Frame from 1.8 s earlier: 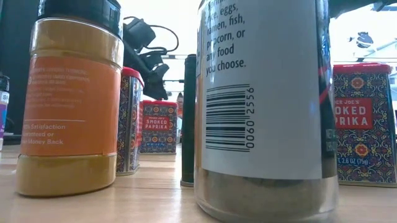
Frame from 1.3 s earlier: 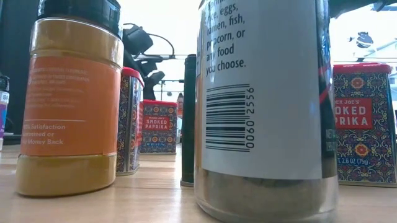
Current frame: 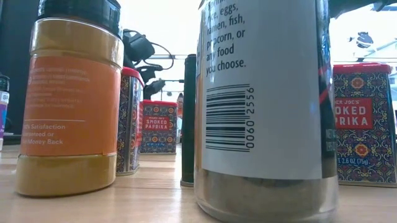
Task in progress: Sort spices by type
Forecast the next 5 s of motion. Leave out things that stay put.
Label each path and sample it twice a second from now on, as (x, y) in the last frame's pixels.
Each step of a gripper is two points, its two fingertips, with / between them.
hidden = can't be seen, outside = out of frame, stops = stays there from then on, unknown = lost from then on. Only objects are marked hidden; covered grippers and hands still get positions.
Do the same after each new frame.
left gripper: (138, 119)/(123, 116) (143, 123)/(127, 121) (142, 126)/(127, 123) (152, 114)/(134, 113) (163, 82)/(124, 76) (161, 59)/(114, 53) (153, 45)/(106, 42) (144, 32)/(99, 32) (140, 27)/(96, 29) (139, 29)/(95, 30) (138, 31)/(94, 31)
right gripper: (298, 30)/(313, 26) (298, 30)/(313, 26) (298, 30)/(313, 26) (298, 31)/(313, 28) (296, 37)/(317, 34) (293, 50)/(318, 48) (290, 65)/(316, 65) (287, 81)/(314, 83) (288, 91)/(313, 93) (292, 97)/(313, 99) (296, 102)/(313, 104)

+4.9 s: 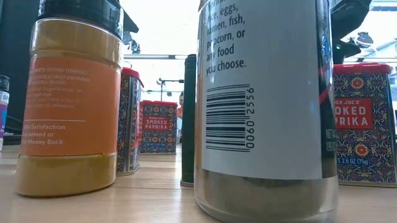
brown spice pouch: hidden hidden hidden hidden hidden (205, 33) (204, 31) (200, 14) hidden hidden hidden
left gripper: (138, 31)/(94, 31) (138, 31)/(94, 31) (139, 30)/(95, 31) (152, 16)/(118, 13) (170, 14)/(153, 12) (184, 24)/(179, 27) (185, 26)/(180, 29) outside outside outside outside
right gripper: (295, 102)/(313, 104) (299, 102)/(310, 104) (295, 84)/(303, 85) (267, 38)/(275, 40) (241, 21)/(249, 23) (226, 28)/(234, 29) (225, 26)/(233, 28) (222, 12)/(230, 14) outside outside outside

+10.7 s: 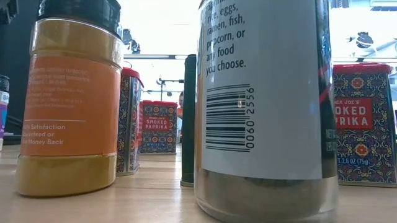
left gripper: outside outside outside outside (132, 41)/(94, 40) (137, 42)/(97, 42) (142, 44)/(100, 43) (146, 45)/(103, 43) (148, 45)/(104, 43) (148, 45)/(104, 43) outside

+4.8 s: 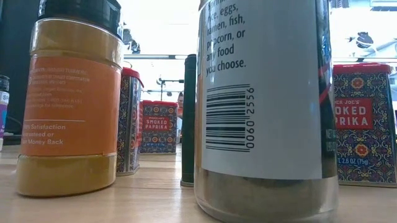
right gripper: outside outside (323, 45)/(285, 40) (322, 48)/(284, 42) (320, 51)/(283, 43) (314, 48)/(279, 40) (306, 38)/(272, 33) (309, 35)/(275, 32) (324, 43)/(291, 39) (344, 57)/(313, 52) (363, 72)/(336, 64)

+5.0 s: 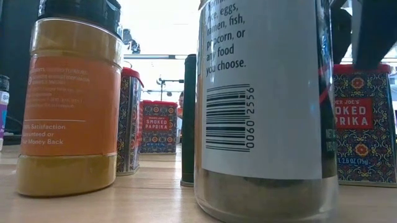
smoked paprika tin: (361, 124) (362, 124) (365, 118) (351, 69) hidden hidden hidden hidden hidden hidden hidden
right gripper: (363, 72)/(336, 64) (355, 91)/(335, 85) (369, 95)/(350, 90) (356, 50)/(339, 46) outside outside outside outside outside outside (396, 53)/(372, 22)

